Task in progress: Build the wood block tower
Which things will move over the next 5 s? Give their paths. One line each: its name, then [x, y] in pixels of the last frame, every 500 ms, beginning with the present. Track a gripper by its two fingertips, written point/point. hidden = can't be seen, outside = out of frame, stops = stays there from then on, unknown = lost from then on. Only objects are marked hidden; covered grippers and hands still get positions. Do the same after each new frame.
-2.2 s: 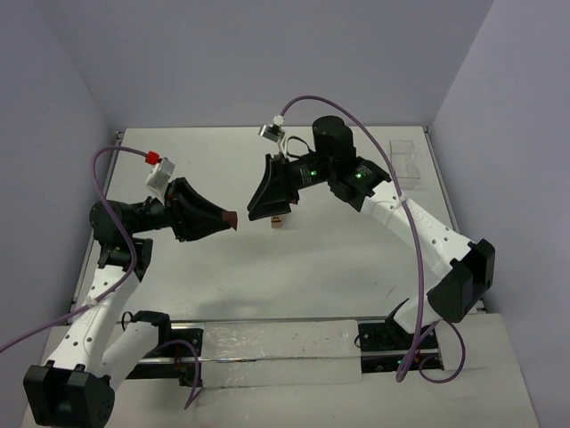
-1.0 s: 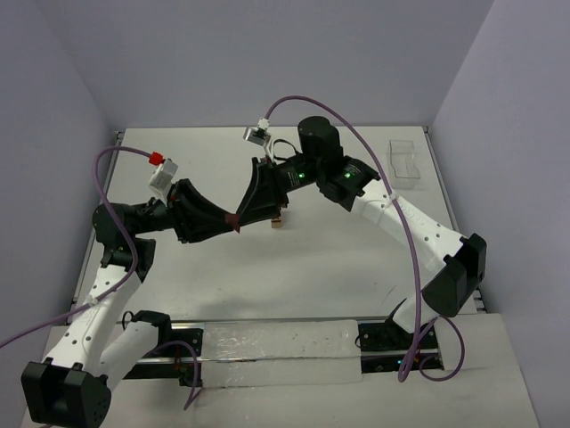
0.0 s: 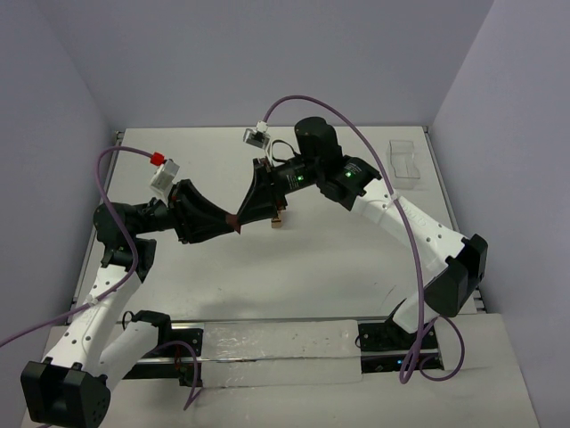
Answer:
reddish-brown triangular wood block: [233, 223] [234, 223] [233, 222] [248, 207] [275, 185] [284, 197] hidden hidden hidden hidden hidden
robot's left gripper: [235, 218]/[233, 225] [235, 217]/[234, 225] [236, 214]/[234, 226] [213, 197]/[224, 214] [174, 184]/[198, 173] [166, 196]/[192, 184] stops
robot's right gripper: [236, 221]/[236, 216] [235, 225]/[235, 217] [235, 223]/[235, 217] [242, 208]/[246, 203] [273, 184]/[284, 183] [280, 193]/[290, 194] [277, 192]/[287, 192] [273, 197]/[283, 197] stops

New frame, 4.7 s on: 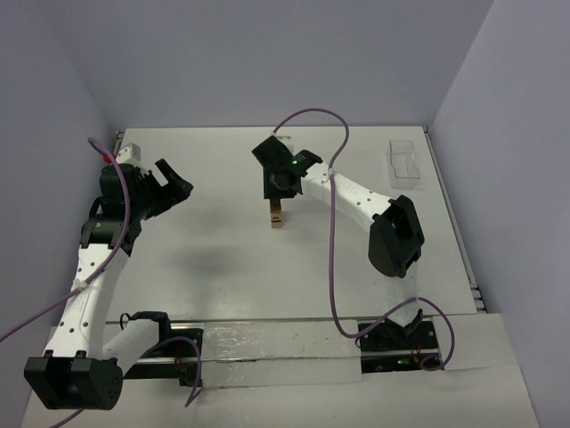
robot's right gripper: [270, 196]/[280, 195] [269, 196]/[280, 196] [269, 196]/[280, 196] [263, 198]/[284, 196] [254, 201]/[283, 198] [258, 199]/[284, 197] [261, 200]/[285, 198] [263, 198]/[284, 197] [266, 199]/[283, 198] stops

